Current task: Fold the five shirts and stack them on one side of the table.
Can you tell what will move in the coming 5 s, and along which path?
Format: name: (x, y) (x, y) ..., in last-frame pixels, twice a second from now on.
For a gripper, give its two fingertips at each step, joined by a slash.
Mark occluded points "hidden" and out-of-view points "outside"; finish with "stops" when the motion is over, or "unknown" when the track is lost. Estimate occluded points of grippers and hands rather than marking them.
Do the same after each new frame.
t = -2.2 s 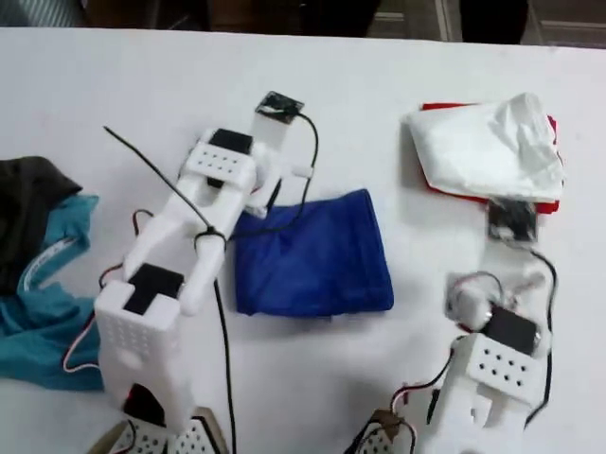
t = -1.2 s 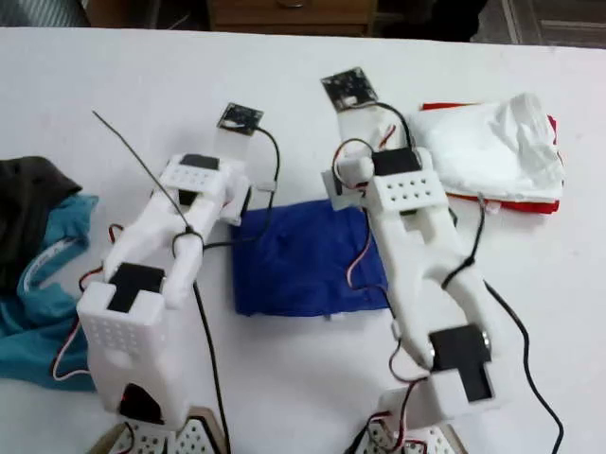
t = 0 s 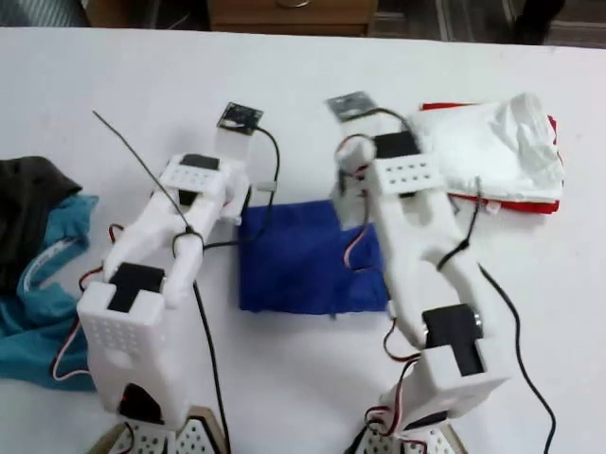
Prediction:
blue folded shirt: (315, 255) (315, 257) (314, 257) (353, 221) (414, 177) (477, 148) (497, 149) (499, 148) stops
right gripper: (351, 227)/(374, 220) (338, 244)/(367, 231) (332, 246)/(344, 241) (374, 207)/(382, 204) (434, 168)/(443, 166) (502, 149)/(510, 150) (534, 147)/(543, 149) (537, 142)/(546, 144) (540, 136)/(549, 139) (527, 143)/(547, 148) (519, 147)/(548, 153)

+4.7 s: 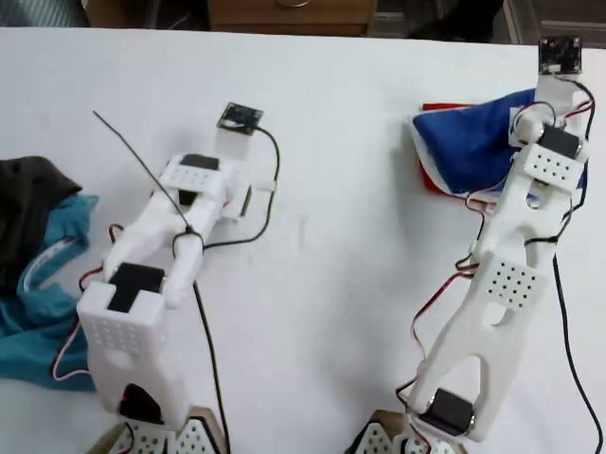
dark green printed shirt: (19, 214) (19, 214) (19, 214) (19, 214) (19, 214) (19, 214) (17, 202) (77, 195) (190, 208) (241, 223) (233, 230)
left gripper: (223, 219)/(230, 221) (223, 219)/(230, 221) (223, 219)/(230, 221) (123, 191)/(139, 191) outside (2, 243)/(19, 218) (1, 179)/(11, 166) (93, 141)/(102, 141) (203, 152)/(212, 157) (223, 170)/(235, 176) (129, 171)/(158, 173)
right gripper: (517, 149)/(544, 155) (521, 145)/(550, 151) (552, 123)/(578, 131) (528, 126)/(552, 132) (469, 228)/(489, 229) (451, 289)/(467, 286) (439, 300)/(454, 297) (452, 295)/(465, 295) (464, 291)/(476, 293) (460, 291)/(473, 292) (441, 287)/(455, 287)

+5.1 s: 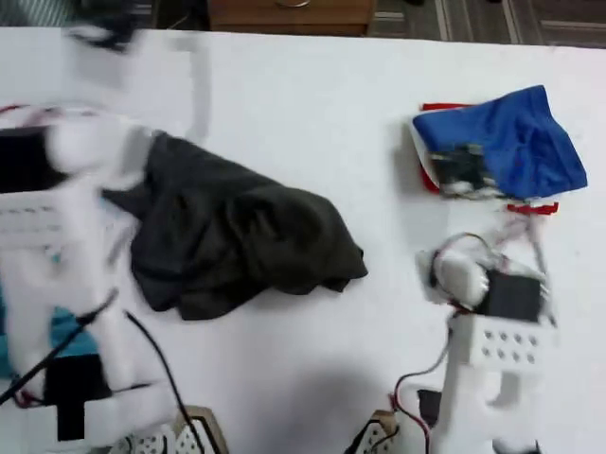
dark green printed shirt: (232, 231) (230, 229) (230, 229) (230, 229) (230, 218) (268, 202) (299, 209) (321, 221) (336, 227) (341, 234) (346, 240)
left gripper: (111, 171)/(142, 173) outside outside outside outside outside (8, 214)/(52, 201) (74, 216)/(120, 216) (82, 229)/(127, 231) (56, 241)/(102, 238) (31, 253)/(76, 245)
right gripper: (437, 287)/(452, 286) (261, 302)/(276, 283) (183, 348)/(190, 314) (173, 311)/(178, 298) (233, 239)/(239, 232) (388, 193)/(397, 190) (464, 221)/(474, 221) (503, 272)/(512, 275) (468, 256)/(481, 256) (378, 219)/(397, 212) (287, 183)/(313, 168)

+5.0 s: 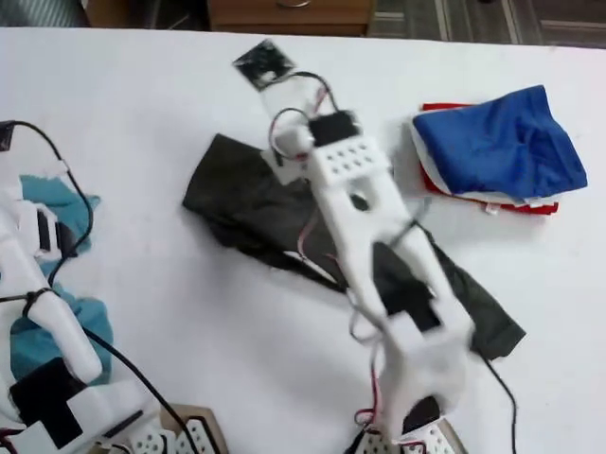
dark green printed shirt: (346, 240) (346, 240) (346, 240) (350, 242) (374, 208) (413, 206) (440, 223) (453, 238) (453, 238) (454, 238) (425, 205)
left gripper: (31, 253)/(76, 245) (17, 262)/(61, 254) (15, 264)/(59, 256) (18, 268)/(62, 262) (48, 252)/(93, 249) (154, 234)/(199, 243) (244, 232)/(284, 254) (292, 241)/(321, 271) (305, 244)/(327, 266) (328, 250)/(334, 255) (283, 200)/(290, 205)
right gripper: (287, 183)/(313, 168) (236, 196)/(260, 177) (238, 200)/(246, 193) (248, 193)/(256, 187) (316, 109)/(325, 106) (435, 94)/(445, 93) (514, 127)/(524, 129) (544, 163)/(554, 166) (544, 163)/(554, 166) (544, 163)/(554, 166) (509, 109)/(519, 110)

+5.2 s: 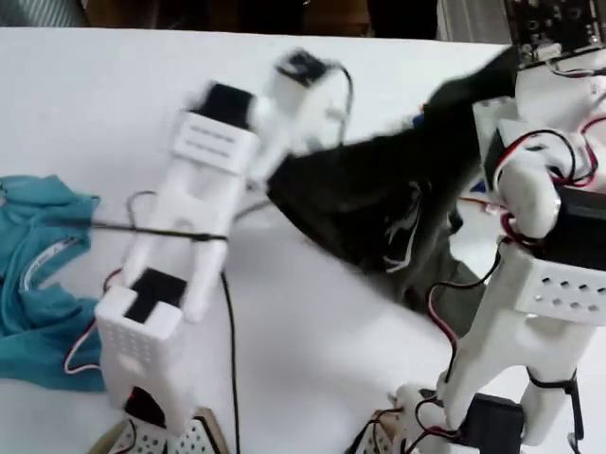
dark green printed shirt: (413, 192) (371, 175) (367, 180) (363, 185) (354, 239) (346, 225) (336, 230) (324, 236) (309, 222) (295, 221) (294, 241)
left gripper: (265, 180)/(273, 184) (188, 102)/(197, 108) (132, 108)/(142, 114) (75, 115)/(87, 120) (44, 126)/(59, 130) (33, 130)/(48, 134) (19, 130)/(35, 134) (78, 137)/(91, 142) (129, 127)/(139, 132) (144, 114)/(154, 118) (165, 144)/(173, 148)
right gripper: (495, 87)/(506, 88) (487, 45)/(499, 44) (523, 71)/(536, 71) (559, 96)/(574, 97) (590, 163)/(603, 166) (577, 147)/(590, 149) (574, 153)/(588, 156) (527, 114)/(540, 115) (462, 78)/(473, 78) (415, 96)/(424, 94) (386, 138)/(395, 136)

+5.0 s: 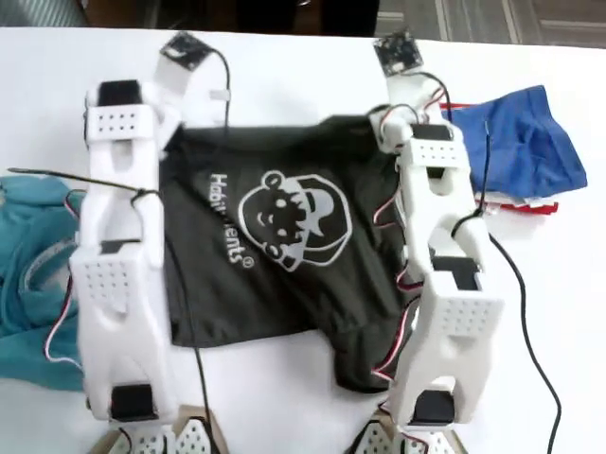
dark green printed shirt: (294, 241) (295, 242) (300, 264) (302, 276) (302, 284) (303, 291) (300, 280) (298, 269) (295, 257) stops
left gripper: (165, 144)/(173, 148) (163, 144)/(172, 148) (156, 187)/(165, 192) (152, 231)/(167, 237) (149, 271)/(172, 279) (147, 311)/(176, 321) (151, 274)/(174, 282) (156, 236)/(171, 242) (160, 199)/(169, 203) (165, 214)/(181, 222) (169, 226)/(190, 236)
right gripper: (386, 138)/(395, 136) (397, 139)/(406, 138) (405, 175)/(414, 174) (409, 222)/(420, 220) (412, 269)/(427, 266) (415, 316)/(434, 311) (403, 278)/(418, 274) (391, 241)/(403, 237) (379, 203)/(387, 201) (371, 214)/(386, 209) (365, 223)/(385, 217)

